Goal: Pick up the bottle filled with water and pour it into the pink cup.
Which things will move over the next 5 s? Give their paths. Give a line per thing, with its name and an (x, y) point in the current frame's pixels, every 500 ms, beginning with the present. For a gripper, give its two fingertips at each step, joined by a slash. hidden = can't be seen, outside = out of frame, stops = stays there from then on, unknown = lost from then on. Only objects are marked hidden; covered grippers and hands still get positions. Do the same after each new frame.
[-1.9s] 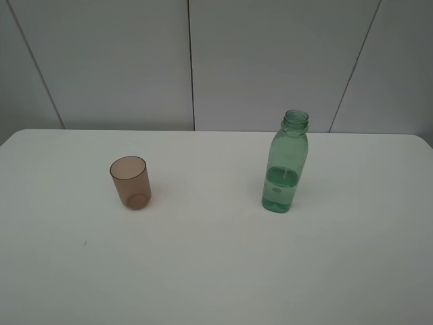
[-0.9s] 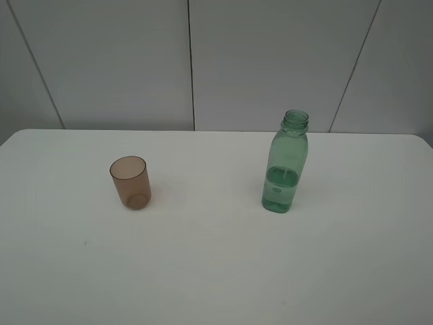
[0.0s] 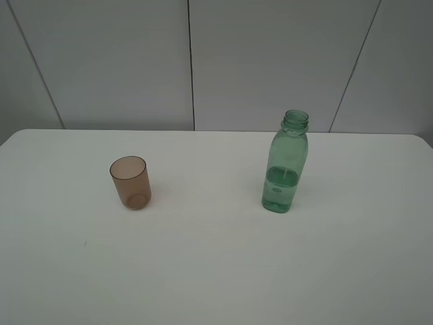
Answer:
black robot gripper: outside outside (394, 160)/(432, 156) (322, 180)/(376, 169) (298, 187)/(350, 173) (278, 187)/(328, 171) (266, 176)/(315, 161) (265, 166)/(314, 157) (260, 160)/(309, 152) (259, 160)/(307, 152) (257, 155)/(306, 149)

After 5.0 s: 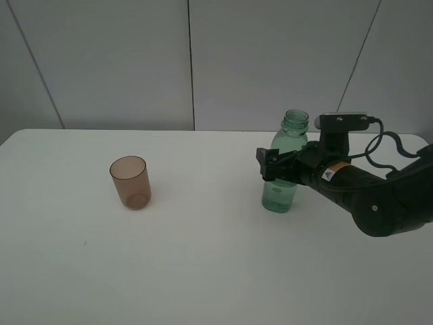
green translucent bottle: (286, 164) (286, 163) (286, 163) (280, 165) (267, 153) (253, 135) (238, 122) (227, 121) (216, 124) (204, 130) (200, 134)
black robot gripper: (257, 155)/(306, 149) (264, 154)/(298, 150) (264, 154)/(298, 150) (258, 156)/(292, 151) (244, 148)/(278, 141) (228, 134)/(263, 125) (213, 127)/(246, 114) (203, 129)/(233, 113) (192, 132)/(220, 113) (180, 137)/(204, 116) (176, 144)/(194, 118)

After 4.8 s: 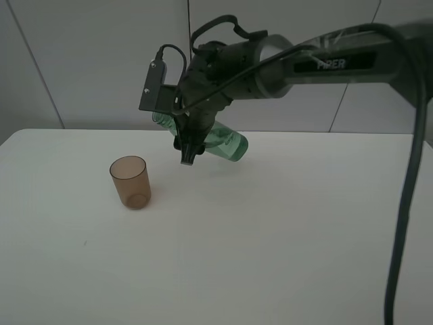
green translucent bottle: (202, 135) (196, 131) (190, 131) (186, 130) (183, 129) (181, 128) (179, 123) (178, 119) (176, 117) (174, 114) (173, 111)
black robot gripper: (177, 144)/(196, 119) (173, 145)/(189, 116) (169, 149)/(182, 116) (169, 150)/(177, 116) (168, 152)/(172, 117) (169, 154)/(168, 119) (170, 150)/(165, 116) (172, 145)/(162, 112) (173, 143)/(159, 111) (173, 140)/(157, 110) (174, 138)/(155, 107)

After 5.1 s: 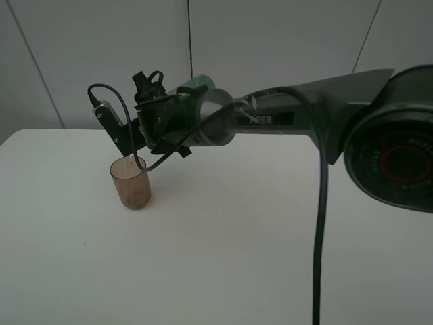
green translucent bottle: (173, 110) (172, 108) (172, 106) (171, 104) (171, 101) (172, 98) (171, 96) (171, 95) (168, 95) stops
black robot gripper: (174, 137)/(155, 107) (174, 136)/(154, 106) (174, 134)/(153, 105) (174, 132)/(152, 104) (175, 130)/(151, 102) (176, 127)/(152, 100) (176, 125)/(151, 99) (176, 125)/(151, 98) (173, 125)/(148, 98) (171, 125)/(145, 98) (169, 125)/(146, 98)

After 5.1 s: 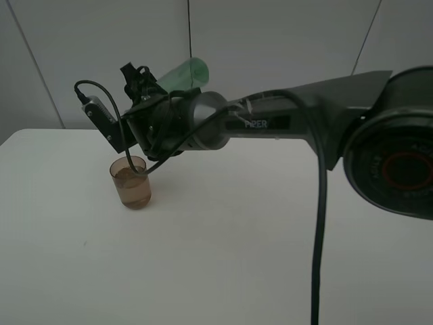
green translucent bottle: (166, 97) (169, 105) (185, 93) (248, 89) (293, 107) (308, 138) (318, 156) (320, 162) stops
black robot gripper: (168, 125)/(146, 97) (161, 130)/(154, 97) (158, 106)/(177, 80) (218, 79)/(250, 69) (271, 90)/(306, 86) (289, 126)/(324, 121) (301, 145)/(335, 139) (302, 151)/(337, 146) (301, 153)/(338, 144) (298, 156)/(342, 138) (299, 160)/(347, 141)

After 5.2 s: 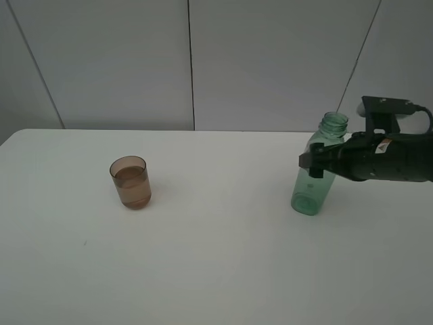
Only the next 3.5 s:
black robot gripper: (300, 161)/(349, 144) (302, 160)/(359, 142) (321, 143)/(385, 130) (382, 202)/(432, 186) outside outside outside outside

